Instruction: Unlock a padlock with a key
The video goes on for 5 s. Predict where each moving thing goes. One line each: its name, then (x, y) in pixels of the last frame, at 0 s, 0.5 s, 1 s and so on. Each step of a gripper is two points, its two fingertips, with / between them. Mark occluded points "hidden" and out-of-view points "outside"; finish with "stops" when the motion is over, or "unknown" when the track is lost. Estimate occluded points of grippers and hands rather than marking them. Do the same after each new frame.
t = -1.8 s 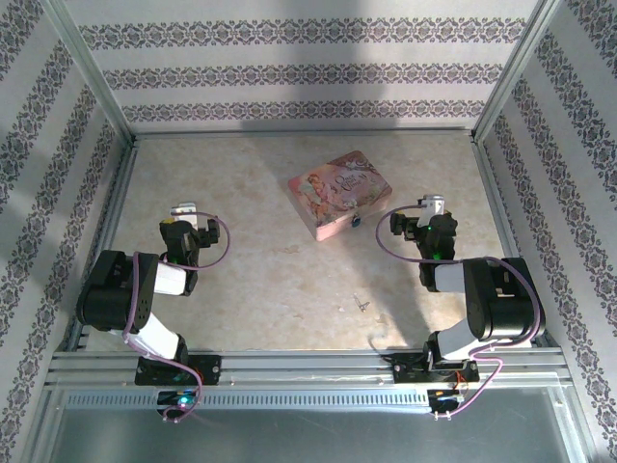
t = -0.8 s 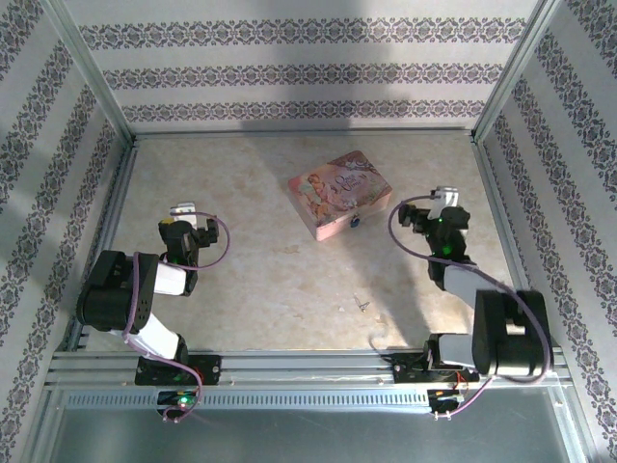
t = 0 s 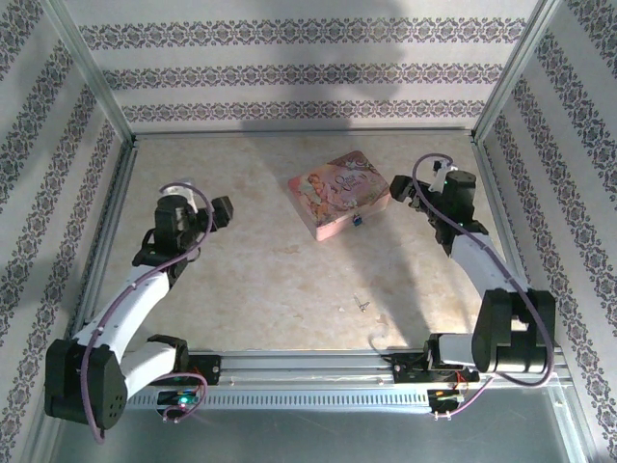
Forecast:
pink illustrated tin box: (340, 195) (340, 195) (338, 196) (335, 198) (322, 203) (304, 210) stops
small blue padlock: (357, 221) (356, 221) (351, 223) (345, 226) (327, 232) (300, 240) (293, 243) stops
robot's left gripper: (192, 205)/(223, 197) (280, 235)/(307, 230) (301, 221)/(326, 211) (301, 210)/(324, 200) (282, 217)/(306, 206) (259, 210)/(284, 197) (259, 204)/(285, 193) (235, 210)/(263, 202) (236, 248)/(260, 235) stops
robot's right gripper: (398, 179)/(426, 188) (382, 163)/(405, 174) (368, 168)/(388, 179) (360, 176)/(380, 186) (342, 192)/(364, 199) (320, 216)/(344, 220) (326, 231)/(352, 233) (361, 260)/(385, 261) (360, 308)/(374, 308) (360, 305)/(369, 305) (362, 305)/(368, 305)

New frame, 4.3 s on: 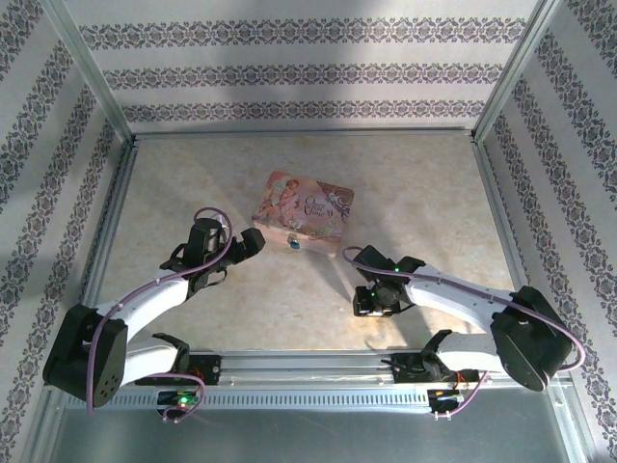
small silver keys: hidden hidden hidden hidden hidden hidden (305, 228) (291, 221) (282, 214) (282, 214) (283, 192)
robot's left gripper: (236, 248)/(260, 235) (233, 245)/(258, 232) (232, 243)/(257, 230) (228, 238)/(254, 226) (231, 223)/(255, 208) (252, 222)/(266, 200) (272, 213)/(276, 189) (282, 214)/(285, 191) (283, 207)/(285, 197) (283, 200)/(283, 200) (281, 186)/(281, 186)
robot's right gripper: (360, 309)/(371, 309) (361, 304)/(368, 304) (363, 306)/(366, 306) (365, 302)/(365, 302) (360, 270)/(360, 270) (331, 233)/(331, 233) (306, 222)/(306, 222) (294, 214)/(294, 214) (287, 208)/(287, 208) (288, 209)/(288, 209) (308, 205)/(319, 200)

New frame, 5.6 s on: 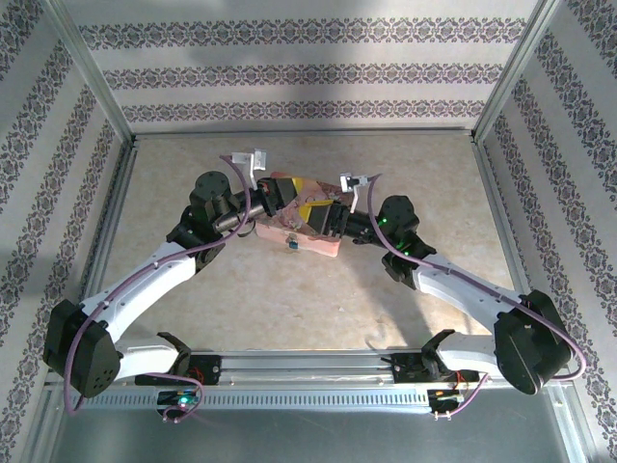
small silver keys: (302, 189) (302, 189) (301, 189) (301, 190) (300, 191) (299, 193) (301, 201) (305, 212) hidden hidden hidden
robot's left gripper: (300, 179)/(300, 179) (301, 178)/(301, 178) (301, 178)/(301, 178) (301, 177)/(301, 178) (301, 179)/(301, 179) (301, 180)/(301, 180) (297, 178)/(302, 179) (251, 182)/(277, 187) (227, 221)/(259, 222) (237, 238)/(267, 237) (249, 249)/(276, 244)
robot's right gripper: (300, 207)/(306, 204) (298, 203)/(301, 201) (297, 201)/(299, 200) (298, 200)/(298, 199) (298, 200)/(299, 199) (297, 198)/(298, 198) (298, 198)/(298, 198) (321, 219)/(321, 219) (340, 240)/(340, 240) (333, 235)/(333, 235) (325, 225)/(325, 225)

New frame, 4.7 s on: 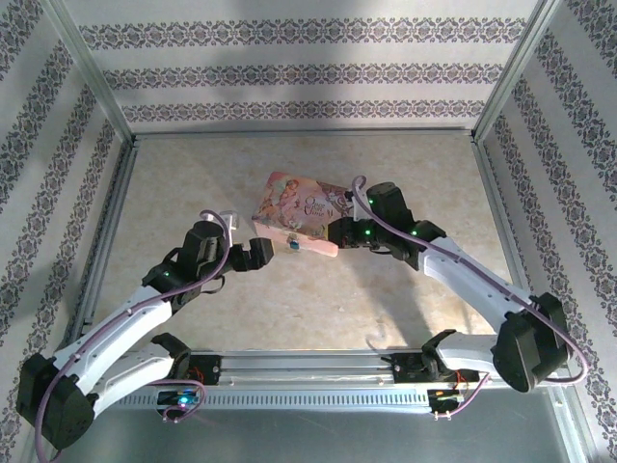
robot's left gripper: (241, 244)/(269, 242) (257, 250)/(283, 244) (275, 238)/(298, 228) (284, 232)/(306, 222) (281, 236)/(302, 226) (281, 239)/(300, 236) (293, 233)/(308, 234) (298, 237)/(310, 237) (298, 233)/(308, 232) stops
robot's right gripper: (327, 231)/(327, 231) (321, 219)/(321, 219) (325, 215)/(325, 215) stops

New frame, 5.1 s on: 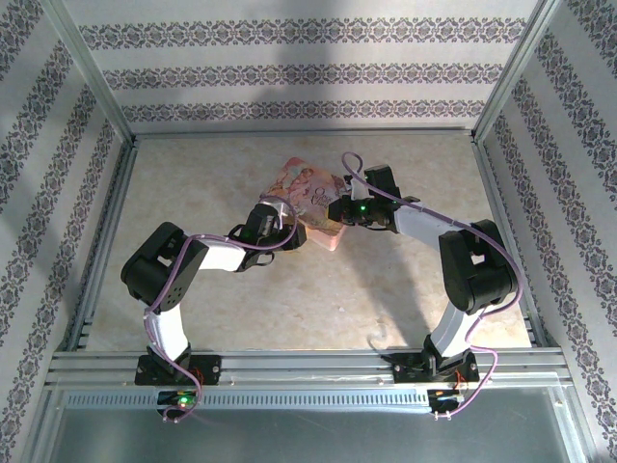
small silver keys: hidden hidden hidden hidden hidden (321, 252) (320, 250) (317, 247) (314, 243) stops
robot's left gripper: (296, 231)/(305, 229) (297, 230)/(304, 229) (299, 229)/(304, 228) (303, 238)/(309, 237) (305, 239)/(311, 238) stops
robot's right gripper: (327, 213)/(327, 213) (327, 213)/(327, 213) (331, 211)/(331, 211) (325, 251)/(325, 251) (324, 257)/(324, 257) (327, 259)/(327, 259) (325, 255)/(325, 255) stops

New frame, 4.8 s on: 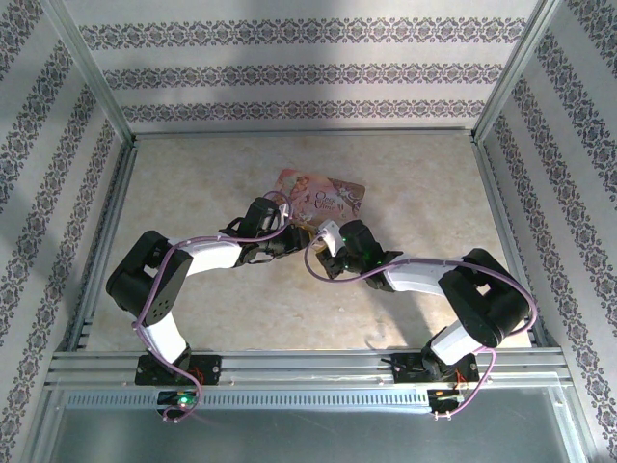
robot's left gripper: (308, 241)/(313, 239) (308, 241)/(313, 239) (309, 241)/(313, 239) (309, 240)/(313, 238) (309, 240)/(313, 238) (308, 238)/(312, 236) (307, 235)/(312, 233) (306, 231)/(310, 229) (306, 228)/(310, 226) (309, 233)/(313, 230) (309, 241)/(316, 237)
robot's right gripper: (320, 251)/(320, 251) (322, 253)/(322, 253) (319, 249)/(319, 249) (319, 248)/(319, 248) (320, 246)/(320, 246) (317, 245)/(317, 245) (315, 241)/(315, 241) (311, 234)/(311, 234) (311, 232)/(311, 232) (314, 237)/(314, 237) (316, 245)/(316, 245)

